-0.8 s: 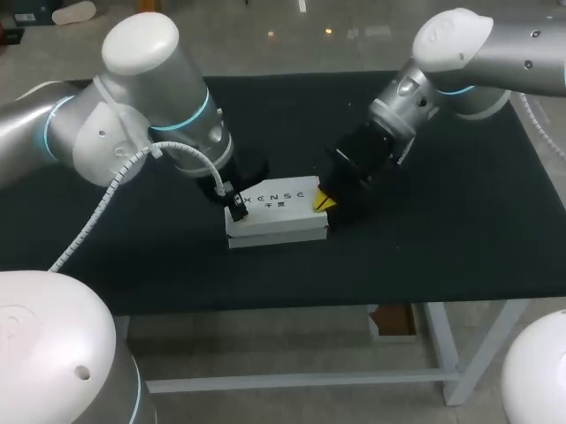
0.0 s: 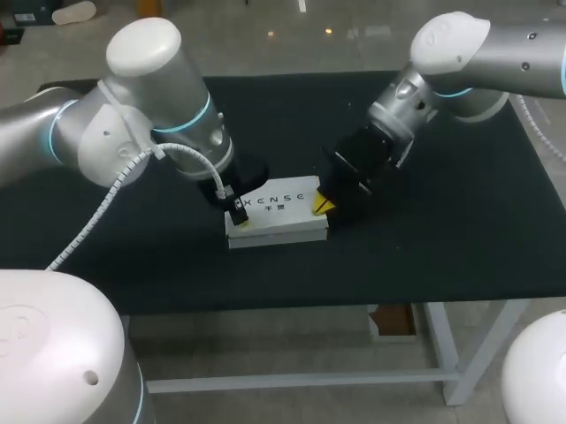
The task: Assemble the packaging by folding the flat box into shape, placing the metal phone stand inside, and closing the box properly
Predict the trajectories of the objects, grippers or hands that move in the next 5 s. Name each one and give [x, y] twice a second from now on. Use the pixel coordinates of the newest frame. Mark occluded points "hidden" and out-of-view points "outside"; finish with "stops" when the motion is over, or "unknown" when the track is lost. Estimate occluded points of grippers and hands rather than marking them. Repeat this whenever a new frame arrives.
robot's left gripper: [242, 219] [242, 222] [242, 221] [242, 219] [240, 224] [248, 220] [255, 230] [259, 224] [269, 242] [278, 256] [280, 257]
robot's right gripper: [321, 209] [321, 213] [322, 217] [323, 207] [322, 220] [335, 180] [364, 148] [369, 152] [383, 141] [392, 146] [393, 143]

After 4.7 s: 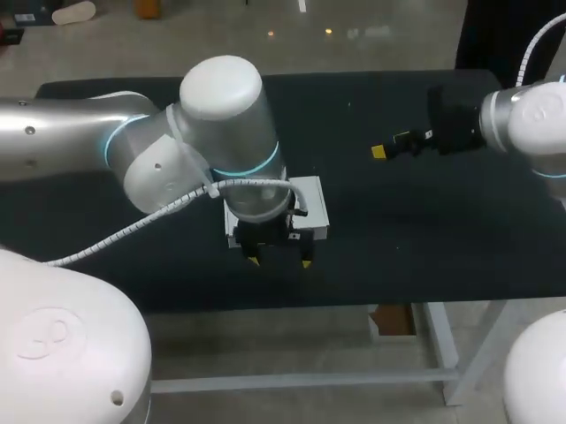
white cardboard box: [276, 212] [275, 208] [273, 205] [272, 195] [270, 176] [266, 157] [262, 140] [259, 124] [257, 115] stops
robot's left gripper: [280, 257] [280, 253] [279, 236] [272, 224] [270, 204] [265, 184] [259, 162] [255, 143] [254, 134] [255, 133] [245, 142]
robot's right gripper: [392, 145] [398, 145] [403, 145] stops

